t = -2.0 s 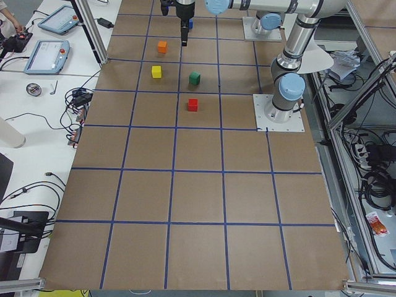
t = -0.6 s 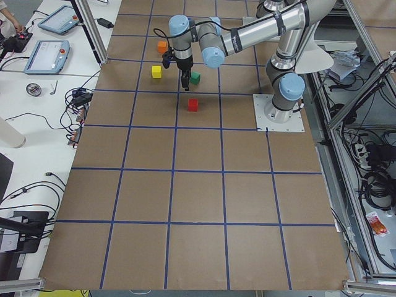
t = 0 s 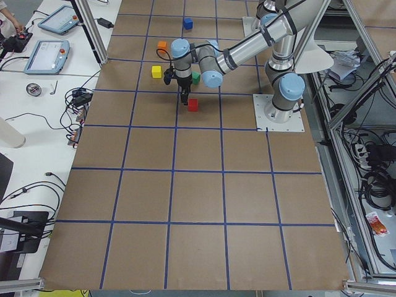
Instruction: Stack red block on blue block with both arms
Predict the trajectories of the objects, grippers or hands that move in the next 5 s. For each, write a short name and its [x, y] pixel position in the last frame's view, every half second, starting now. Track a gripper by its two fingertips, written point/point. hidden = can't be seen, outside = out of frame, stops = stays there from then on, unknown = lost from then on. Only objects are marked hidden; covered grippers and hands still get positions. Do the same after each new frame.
red block: [193, 105] [193, 105] [191, 99] [183, 79] [175, 59] [179, 58] stops
right gripper: [186, 105]/[186, 98] [189, 110]/[189, 103] [187, 104]/[188, 98] [179, 83]/[180, 78] [172, 63]/[173, 58] [176, 63]/[177, 58] [180, 62]/[181, 58] [177, 57]/[178, 52] [172, 50]/[172, 45] [172, 47]/[172, 42] [177, 47]/[177, 42]

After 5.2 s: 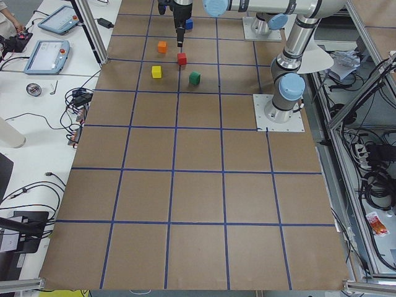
red block: [182, 59] [182, 59] [182, 59] [182, 59] [182, 59] [182, 58] [181, 46] [180, 27] [181, 17] hidden hidden
left gripper: [178, 32]/[178, 28] [178, 45]/[178, 40] [178, 53]/[179, 48] [180, 58]/[180, 53] [181, 61]/[181, 56] [182, 61]/[182, 57] [181, 49]/[181, 45] [180, 30]/[180, 26] [181, 19]/[181, 15] [183, 18]/[183, 14] [185, 16]/[185, 13]

